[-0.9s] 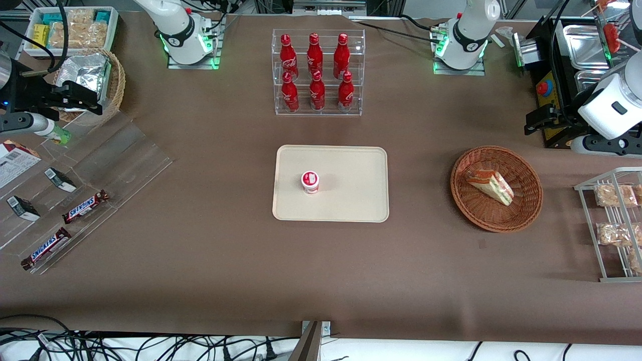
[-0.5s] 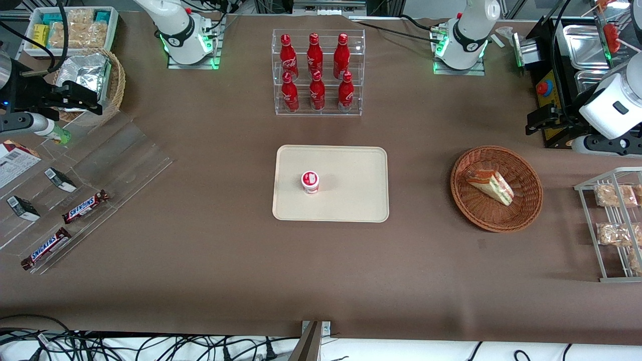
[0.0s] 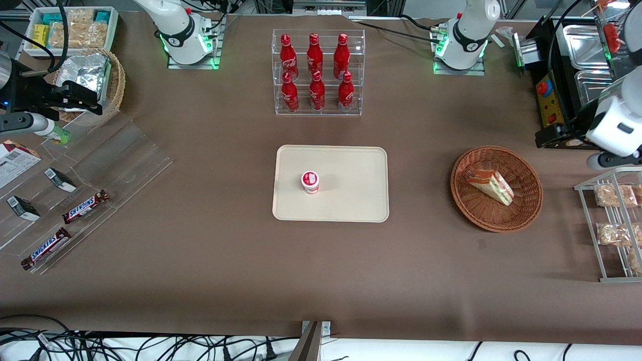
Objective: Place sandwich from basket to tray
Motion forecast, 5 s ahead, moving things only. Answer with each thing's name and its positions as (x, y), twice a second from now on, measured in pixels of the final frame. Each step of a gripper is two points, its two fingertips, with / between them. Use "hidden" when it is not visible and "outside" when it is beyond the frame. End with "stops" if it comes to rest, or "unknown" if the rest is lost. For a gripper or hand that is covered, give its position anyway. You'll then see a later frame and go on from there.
wrapped triangular sandwich: (492, 186) (492, 186) (492, 186) (492, 186) (492, 186) (492, 186) (498, 187) (504, 186) (510, 175) (463, 164) (410, 161)
gripper: (539, 143)/(578, 136) (517, 173)/(544, 153) (505, 183)/(524, 161) (494, 190)/(509, 169) (485, 191)/(499, 171) (484, 190)/(496, 172) (493, 188)/(498, 180) (502, 184)/(505, 179) (506, 169)/(512, 166) (460, 156)/(467, 155) (406, 147)/(413, 148)

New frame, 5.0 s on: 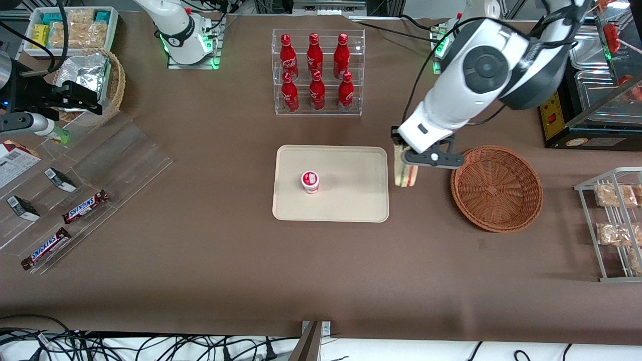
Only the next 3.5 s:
wrapped triangular sandwich: (405, 160) (373, 174) (361, 178) stops
gripper: (402, 148)/(409, 149) (366, 165)/(372, 165) (358, 171)/(364, 171) (357, 170)/(363, 170) (349, 173)/(370, 172) (380, 185)/(411, 177) (429, 180)/(462, 164) (487, 167)/(524, 154)

